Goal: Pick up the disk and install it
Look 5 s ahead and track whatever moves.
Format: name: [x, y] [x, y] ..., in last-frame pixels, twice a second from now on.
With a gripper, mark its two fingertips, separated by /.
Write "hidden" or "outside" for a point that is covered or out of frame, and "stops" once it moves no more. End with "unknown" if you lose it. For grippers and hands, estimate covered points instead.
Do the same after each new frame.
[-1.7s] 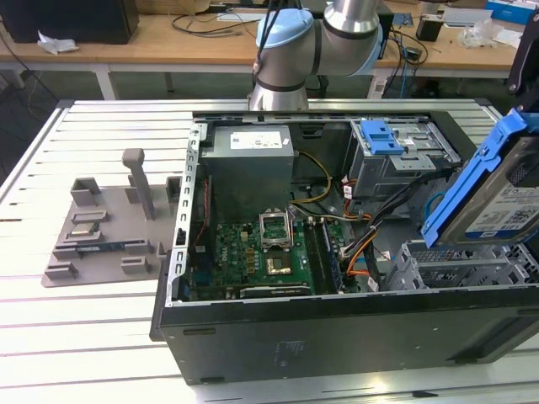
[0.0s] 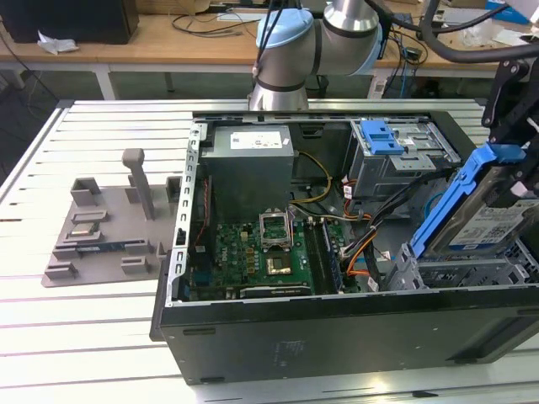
hard disk in blue caddy: [494, 205] [489, 212] [480, 222] [473, 231] [467, 237] [460, 246] [453, 255] [446, 264] [439, 273] stops
black robot gripper: [494, 203]/[492, 194] [489, 210]/[487, 200] [481, 220]/[478, 211] [474, 229]/[472, 219] [469, 235]/[467, 226] [466, 230]/[464, 222] [464, 226]/[461, 219] [461, 221]/[458, 215] [459, 216]/[455, 212] stops

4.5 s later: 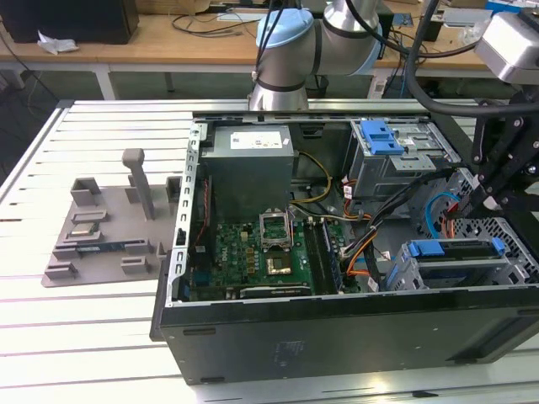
black robot gripper: [458, 215]/[455, 211] [461, 215]/[457, 211] [472, 214]/[468, 209] [488, 212]/[485, 207] [491, 212]/[488, 207] [493, 211]/[490, 206] [496, 211]/[492, 206] [496, 211]/[493, 205] [488, 211]/[484, 202] [481, 212]/[475, 200] [473, 213]/[466, 198]

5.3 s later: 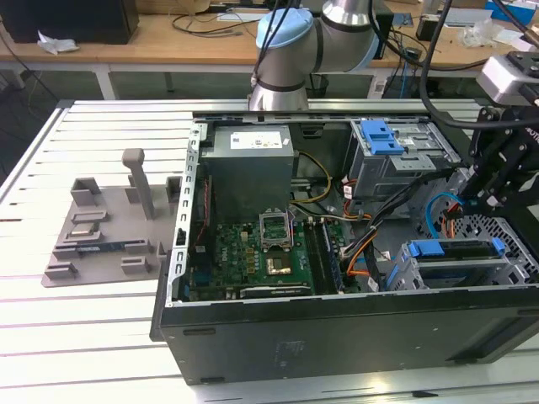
red and orange power cable: [452, 218] [452, 218] [451, 218] [451, 218] [453, 221] [457, 224] [459, 227] stops
black robot gripper: [468, 214]/[461, 196] [466, 214]/[460, 200] [465, 213]/[460, 203] [463, 213]/[460, 207] [465, 220]/[463, 215] [469, 228]/[466, 224] [471, 234]/[468, 230] [470, 237]/[467, 232] [469, 239]/[467, 235] [469, 242]/[466, 238] [468, 244]/[465, 240]

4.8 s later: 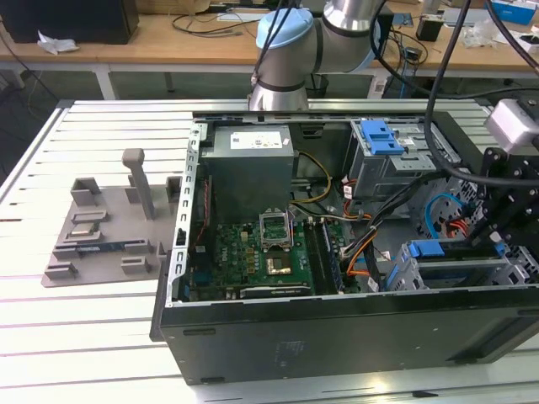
black robot gripper: [468, 243]/[466, 239] [467, 245]/[465, 241] [475, 238]/[471, 232] [487, 225]/[481, 216] [494, 211]/[488, 203] [494, 211]/[488, 203] [484, 212]/[478, 201] [467, 214]/[460, 197] [465, 214]/[459, 201] [463, 213]/[459, 204] [461, 213]/[458, 208]

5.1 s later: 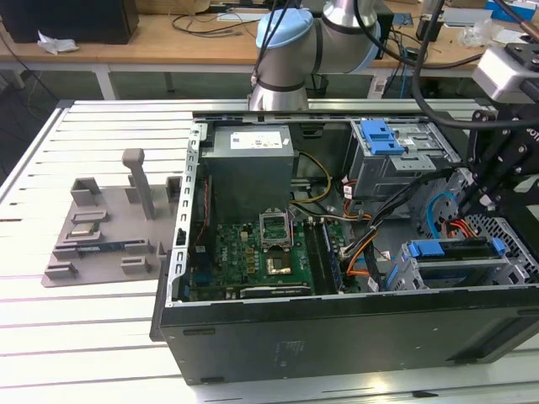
blue SATA data cable: [443, 211] [443, 214] [443, 216] [442, 218] stops
black robot gripper: [461, 213]/[458, 209] [460, 220]/[457, 215] [459, 226]/[457, 222] [458, 233]/[456, 229] [457, 239]/[455, 235] [457, 241]/[454, 237] [456, 241]/[454, 237] [456, 241]/[453, 237] [455, 242]/[453, 238] [455, 243]/[452, 239] [460, 238]/[456, 232]

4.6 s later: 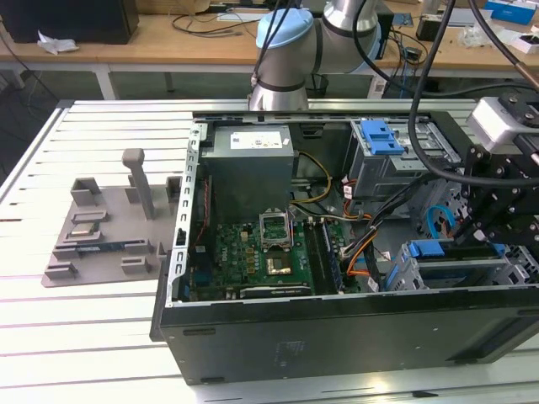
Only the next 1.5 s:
black robot gripper: [455, 243]/[452, 239] [461, 236]/[457, 231] [467, 229]/[462, 222] [473, 222]/[467, 214]

